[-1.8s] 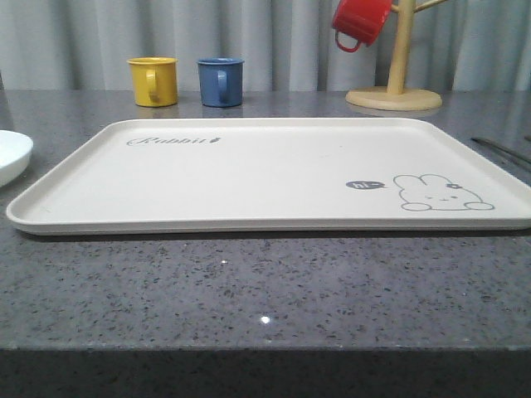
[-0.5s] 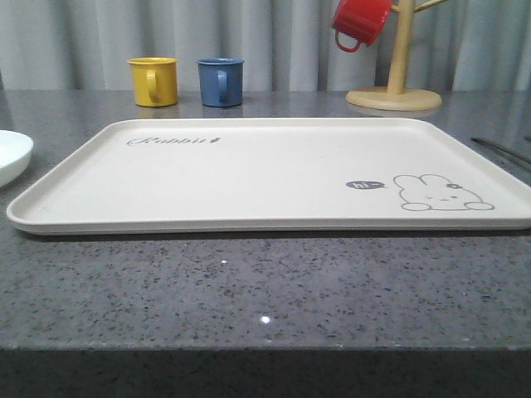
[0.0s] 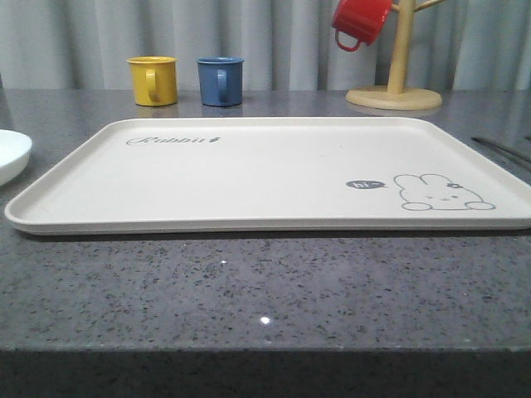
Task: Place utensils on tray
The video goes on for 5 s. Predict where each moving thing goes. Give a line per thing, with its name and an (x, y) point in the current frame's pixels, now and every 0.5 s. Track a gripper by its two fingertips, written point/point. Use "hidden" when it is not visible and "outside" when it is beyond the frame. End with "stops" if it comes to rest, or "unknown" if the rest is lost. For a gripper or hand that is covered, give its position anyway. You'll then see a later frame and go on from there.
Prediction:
white plate: (8, 156) (8, 156) (8, 156) (8, 156) (8, 156) (8, 155) (8, 122) (105, 128) (197, 134) (193, 156) (190, 164)
left gripper: outside outside outside outside outside (2, 196)/(0, 178) outside outside (262, 132)/(238, 123) (262, 167)/(236, 160) (261, 111)/(227, 105)

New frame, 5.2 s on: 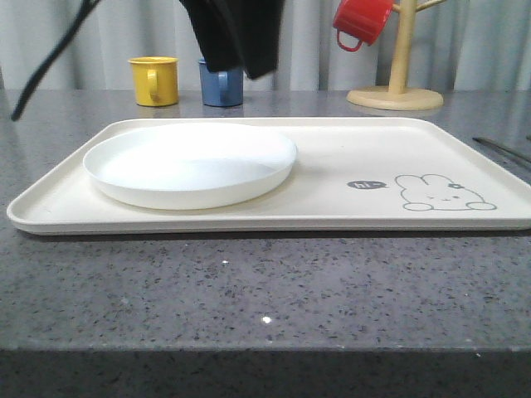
metal fork: (508, 152) (508, 152) (508, 152) (508, 152) (508, 152) (508, 152) (508, 152) (508, 152) (511, 146) (470, 93) (362, 139)
left gripper: (261, 76)/(223, 70) (58, 34)/(32, 36) outside outside outside outside outside outside outside outside outside
right gripper: outside outside outside outside outside outside (529, 114)/(529, 116) (517, 159)/(529, 160) (525, 160)/(529, 161) (450, 95)/(461, 98) (345, 137)/(357, 137)

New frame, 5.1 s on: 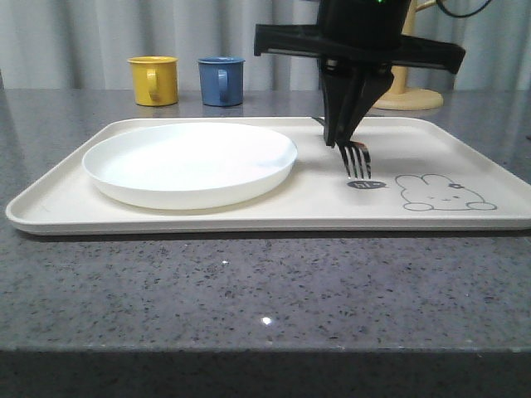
metal fork: (345, 148) (340, 171) stops
metal chopsticks: (529, 138) (529, 138) (529, 138) (529, 138) (529, 138) hidden hidden (470, 95) (419, 132) (401, 166) (398, 172)
right gripper: (330, 146)/(342, 145) (321, 167)/(341, 167) (344, 104)/(380, 104) outside outside outside outside (461, 99)/(479, 101) (411, 137)/(429, 137) (394, 160)/(423, 160) (397, 143)/(448, 138)

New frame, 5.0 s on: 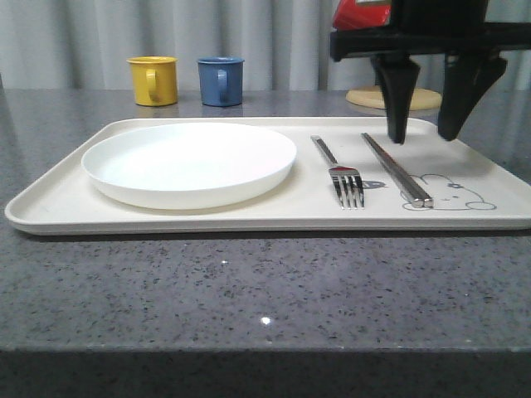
metal spoon: hidden hidden hidden hidden hidden (513, 93) (488, 147) (477, 167) (474, 174) stops
right gripper: (397, 143)/(448, 138) outside outside outside outside (498, 98)/(511, 99) (467, 143)/(479, 145) (456, 162)/(469, 163) (443, 162)/(474, 164) (467, 22)/(507, 16) outside

